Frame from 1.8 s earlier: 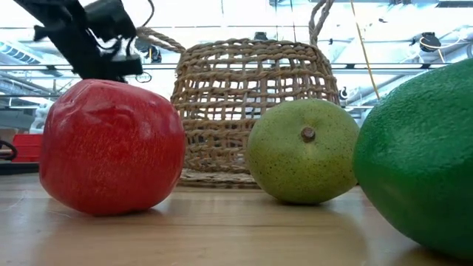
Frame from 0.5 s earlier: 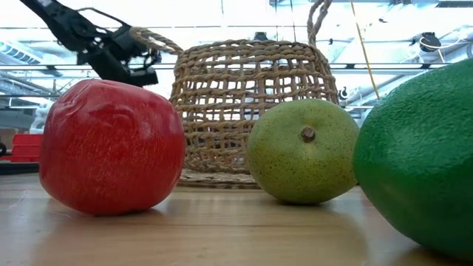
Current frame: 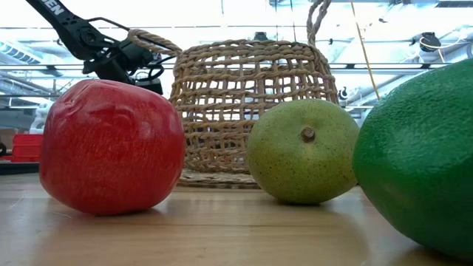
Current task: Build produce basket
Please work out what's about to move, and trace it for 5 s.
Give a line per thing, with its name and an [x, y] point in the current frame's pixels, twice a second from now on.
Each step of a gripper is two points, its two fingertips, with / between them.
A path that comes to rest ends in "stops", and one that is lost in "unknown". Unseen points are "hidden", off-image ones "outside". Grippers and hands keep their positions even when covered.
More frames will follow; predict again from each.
small red tomato: hidden hidden hidden hidden hidden hidden hidden hidden hidden [152, 88] [151, 54]
black robot gripper: [133, 134]/[153, 132] [135, 141]/[155, 138] [137, 149]/[157, 146] [141, 153]/[162, 150] [142, 154]/[162, 151] [141, 154]/[159, 151] [142, 151]/[160, 149] [145, 148]/[163, 145] [149, 144]/[166, 141] [149, 100]/[161, 97] [152, 59]/[156, 50]

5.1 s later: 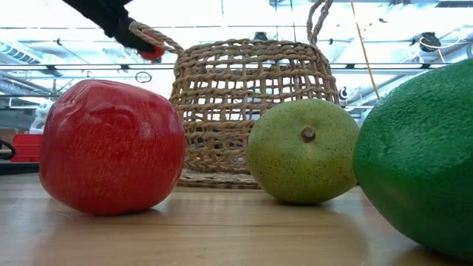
small red tomato: [151, 46] [153, 27] [155, 8] [155, 3] [155, 3] [155, 3] [156, 3] [156, 3] [155, 4] [156, 3] hidden
black robot gripper: [153, 51]/[154, 41] [153, 35]/[154, 22] [154, 19]/[154, 4] [153, 17]/[154, 0] [153, 18]/[154, 0] [153, 17]/[154, 0] [156, 9]/[154, 2] [158, 0]/[153, 4] [151, 16]/[154, 1] [150, 20]/[154, 0] [163, 0]/[166, 0]

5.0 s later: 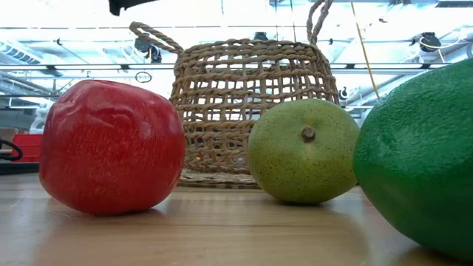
small red tomato: hidden hidden hidden hidden [221, 145] [217, 149] [207, 149] stops
black robot gripper: [163, 0]/[166, 0] outside outside outside [218, 52]/[229, 42] [217, 25]/[225, 13] [212, 5]/[218, 0] outside outside outside outside

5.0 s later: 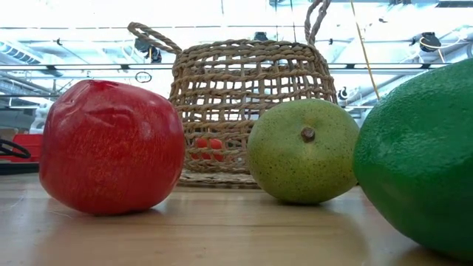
large red apple: [112, 147] [112, 147] [112, 147] [112, 147] [112, 148] [113, 149] [128, 131] [177, 57] hidden hidden hidden
black robot gripper: outside [159, 9]/[164, 1] [149, 59]/[156, 51] [122, 88]/[150, 96] [100, 95]/[135, 103] [101, 127]/[129, 119] [115, 111]/[140, 105] [159, 22]/[177, 33] outside outside outside

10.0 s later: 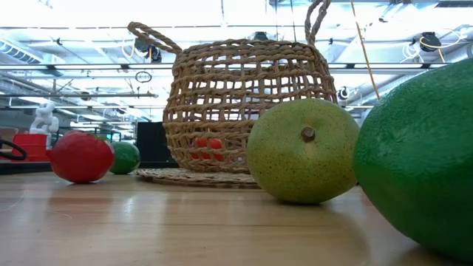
large red apple: hidden hidden hidden hidden hidden [278, 2] [265, 37] [252, 81] [242, 143] [240, 144] [232, 144]
black robot gripper: outside outside outside outside outside [288, 0]/[266, 6] [279, 20]/[252, 40] [268, 65]/[237, 76] [276, 68]/[228, 80] outside outside

